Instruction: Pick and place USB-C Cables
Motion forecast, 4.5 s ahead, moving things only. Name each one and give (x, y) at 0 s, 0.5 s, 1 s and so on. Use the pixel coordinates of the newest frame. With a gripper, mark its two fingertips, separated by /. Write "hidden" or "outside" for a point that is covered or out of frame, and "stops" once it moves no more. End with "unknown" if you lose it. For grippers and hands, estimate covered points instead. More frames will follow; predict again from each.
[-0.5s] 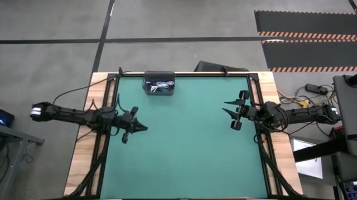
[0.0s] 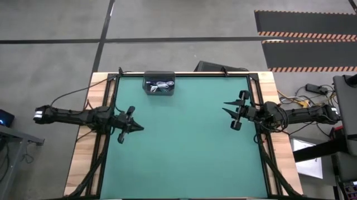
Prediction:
robot's right gripper: (222, 108)/(223, 104) (224, 107)/(225, 103) (230, 106)/(231, 104) (229, 109)/(230, 106) (228, 110)/(229, 108) stops

